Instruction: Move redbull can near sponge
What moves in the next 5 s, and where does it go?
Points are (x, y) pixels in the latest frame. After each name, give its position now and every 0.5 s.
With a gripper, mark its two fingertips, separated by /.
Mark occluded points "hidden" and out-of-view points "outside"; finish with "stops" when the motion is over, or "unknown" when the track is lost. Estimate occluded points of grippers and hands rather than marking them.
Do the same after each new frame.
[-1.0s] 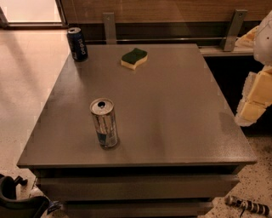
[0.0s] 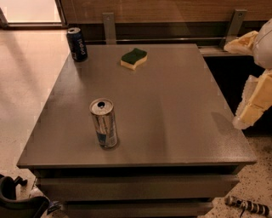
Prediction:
robot gripper: (225, 48)/(237, 125) (208, 57)/(218, 134) (189, 65)/(194, 140) (171, 72)/(168, 144) (164, 74)/(158, 145) (151, 82)/(141, 150) (139, 88)/(127, 155) (128, 93)/(116, 160) (119, 98)/(106, 164) (111, 100)/(99, 163) (103, 108)/(95, 149)

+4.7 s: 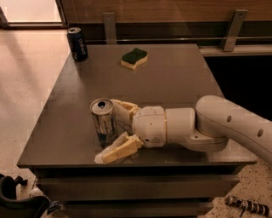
silver Red Bull can: (105, 123) (103, 126) (102, 127) (101, 128) (109, 116) (121, 94) (133, 69) (142, 57) (150, 52) (156, 55) (158, 56)
robot gripper: (108, 102)/(97, 160) (100, 112)/(94, 143) (97, 115)/(92, 138) (96, 116)/(91, 138) (103, 105)/(99, 125) (113, 85)/(111, 102) (122, 62)/(122, 74) (135, 50)/(133, 60) (145, 47)/(142, 54) (152, 49)/(148, 57) (153, 50)/(150, 59)

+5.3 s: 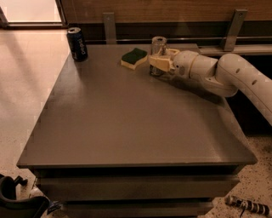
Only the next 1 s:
robot gripper: (154, 50)/(150, 59) (153, 49)/(147, 60) (153, 48)/(143, 61)

